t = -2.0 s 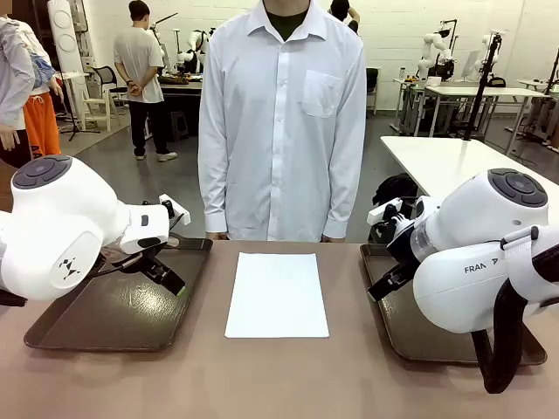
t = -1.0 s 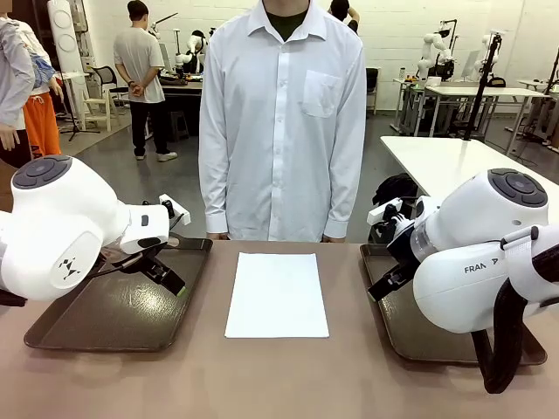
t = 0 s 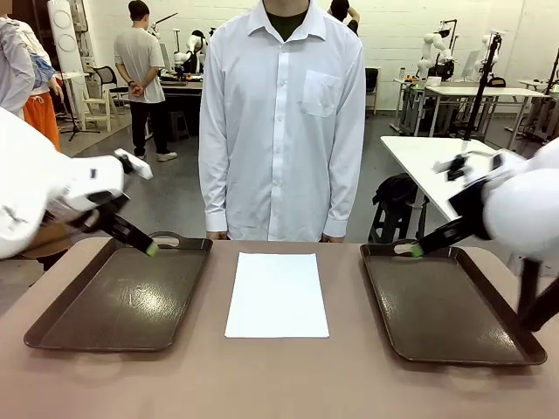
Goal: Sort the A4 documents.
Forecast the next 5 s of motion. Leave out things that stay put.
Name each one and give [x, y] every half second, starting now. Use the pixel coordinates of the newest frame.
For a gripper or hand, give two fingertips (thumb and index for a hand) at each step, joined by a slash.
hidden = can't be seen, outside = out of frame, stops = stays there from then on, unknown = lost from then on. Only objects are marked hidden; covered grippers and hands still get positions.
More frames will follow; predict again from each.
hand on the left: [228, 248]/[222, 259] [228, 248]/[222, 259] [228, 248]/[222, 259] [228, 248]/[222, 259] [228, 248]/[222, 259] [228, 248]/[222, 259] [229, 248]/[223, 259] [229, 248]/[223, 259] [239, 238]/[233, 245] [245, 245]/[238, 247] [242, 254]/[235, 255]
hand on the right: [321, 251]/[327, 262] [321, 251]/[327, 262] [321, 251]/[327, 262] [321, 251]/[327, 262] [322, 251]/[327, 262] [322, 251]/[327, 262] [322, 251]/[328, 262] [322, 250]/[328, 261] [318, 241]/[323, 248] [314, 245]/[319, 250] [313, 254]/[319, 259]
robot's left gripper: [152, 250]/[124, 233] [115, 205]/[94, 191] [105, 209]/[90, 192] [112, 226]/[98, 208] [101, 230]/[88, 213] [102, 235]/[89, 218] [92, 229]/[79, 213] stops
robot's right gripper: [447, 236]/[416, 249] [500, 231]/[475, 239] [524, 226]/[502, 231] [530, 222]/[512, 227] [531, 223]/[513, 229] [530, 223]/[512, 229] [540, 222]/[521, 228] stops

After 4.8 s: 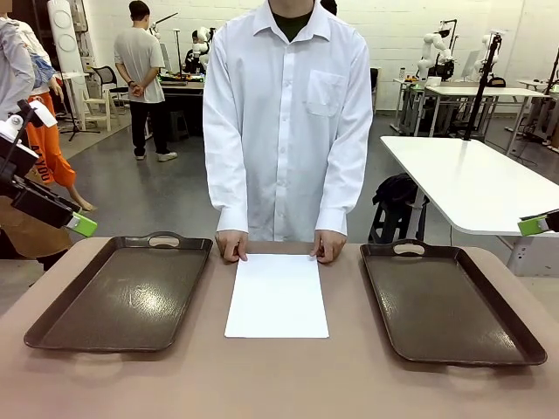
white A4 paper sheet: [277, 295] [279, 293] [278, 234] [283, 215] [286, 208] [285, 203] [278, 204] [267, 216] [260, 232] [265, 232] [271, 230]
hand on the left: [245, 259]/[238, 259] [237, 245]/[232, 248] [241, 211]/[236, 215] [256, 203]/[255, 205] [266, 202]/[273, 199] [271, 201]/[283, 195] [268, 202]/[281, 195] [261, 205]/[277, 197] [256, 210]/[272, 201] [254, 209]/[269, 199] [254, 208]/[268, 196]
hand on the right: [312, 255]/[319, 259] [314, 252]/[319, 258] [314, 207]/[317, 220] [316, 202]/[322, 208] [320, 200]/[324, 206] [320, 198]/[325, 205] [335, 200]/[344, 210] [410, 214]/[437, 232] [427, 219]/[453, 234] [420, 217]/[445, 232] [414, 215]/[438, 229]
robot's right gripper: [542, 221]/[522, 228] [542, 221]/[522, 228] [542, 221]/[522, 228] [542, 221]/[522, 228] [542, 221]/[522, 228] [542, 221]/[522, 228] [542, 221]/[522, 228] [542, 221]/[522, 228] [542, 221]/[522, 228] [542, 221]/[522, 228] [523, 231]/[504, 235]

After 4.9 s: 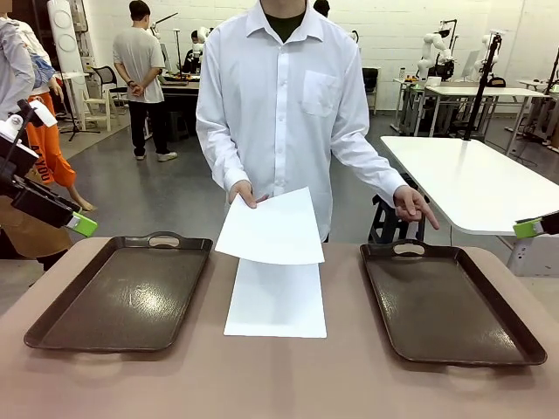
hand on the right: [413, 215]/[438, 229] [413, 216]/[438, 231] [407, 217]/[433, 233] [406, 218]/[431, 234] [405, 219]/[431, 235] [405, 220]/[431, 236] [405, 220]/[431, 237] stops
robot's right gripper: [535, 226]/[516, 231] [455, 236]/[439, 230] [396, 247]/[381, 230] [369, 252]/[355, 232] [354, 252]/[340, 232] [341, 241]/[328, 219] [334, 237]/[322, 214] [321, 238]/[310, 213] [310, 239]/[300, 213] [305, 242]/[296, 214] [300, 244]/[293, 214]

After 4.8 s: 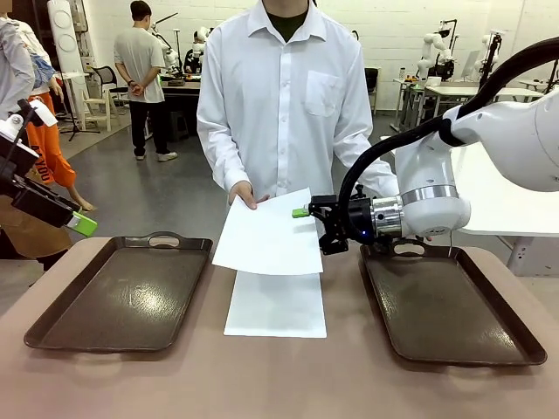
white A4 paper sheet: [270, 236] [268, 236] [268, 238] [270, 243] [273, 248] [277, 253] [290, 254] [307, 252] [324, 250] [344, 251] [377, 259]
hand on the left: [255, 209]/[269, 196] [255, 209]/[269, 196] [253, 210]/[268, 198] [245, 214]/[260, 205] [238, 219]/[252, 213] [232, 226]/[241, 225] [229, 242]/[222, 251] [229, 244]/[222, 254] [229, 246]/[222, 257] stops
robot's right gripper: [303, 242]/[295, 212] [293, 245]/[287, 219] [287, 237]/[284, 225] [289, 233]/[289, 233] [289, 233]/[289, 233] [289, 234]/[289, 234] [289, 234]/[289, 234] [289, 234]/[289, 234] [299, 232]/[299, 232] [356, 231]/[356, 231] [397, 235]/[397, 235]

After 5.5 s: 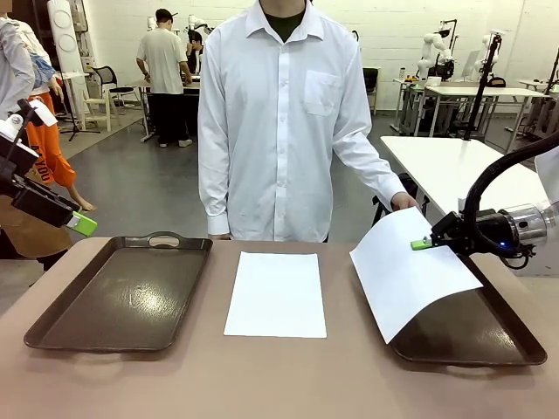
white A4 paper sheet: [409, 268] [415, 275] [421, 281] [425, 285] [426, 288] [428, 290] [431, 294] [433, 297] stops
hand on the right: [406, 221]/[430, 237] [407, 220]/[430, 237] [407, 220]/[430, 236] [407, 220]/[430, 236] [406, 221]/[429, 236] [399, 221]/[420, 236] [383, 222]/[399, 235] [366, 224]/[377, 234] [347, 230]/[355, 240] [326, 245]/[331, 256] [325, 245]/[331, 256]
robot's right gripper: [414, 247]/[413, 246] [421, 251]/[421, 251] [428, 270]/[428, 270] [436, 278]/[436, 277] [437, 276]/[436, 276] [443, 278]/[442, 278] [448, 284]/[440, 276] [461, 287]/[445, 271] [475, 286]/[452, 265] stops

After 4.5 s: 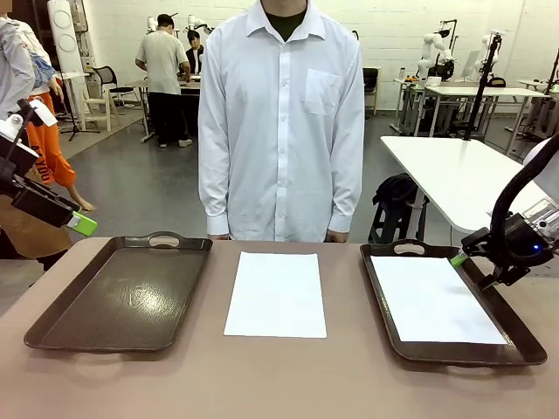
hand on the left: [229, 249]/[222, 260] [229, 249]/[222, 260] [230, 249]/[223, 260] [230, 249]/[223, 260] [231, 249]/[224, 260] [231, 249]/[224, 260] [231, 249]/[224, 260] [230, 248]/[224, 259] [232, 243]/[226, 252] [239, 237]/[235, 244] [249, 256]/[240, 259]
hand on the right: [326, 245]/[331, 256] [325, 245]/[331, 256] [325, 245]/[330, 256] [325, 245]/[330, 256] [325, 245]/[330, 256] [325, 245]/[330, 256] [325, 245]/[330, 256] [324, 245]/[330, 255] [324, 241]/[329, 251] [324, 240]/[329, 249] [315, 251]/[325, 264]
robot's right gripper: [479, 286]/[454, 264] [478, 286]/[454, 264] [478, 286]/[454, 264] [478, 286]/[454, 264] [477, 246]/[457, 230] [478, 204]/[476, 204] [489, 202]/[494, 215] [486, 202]/[489, 216] stops

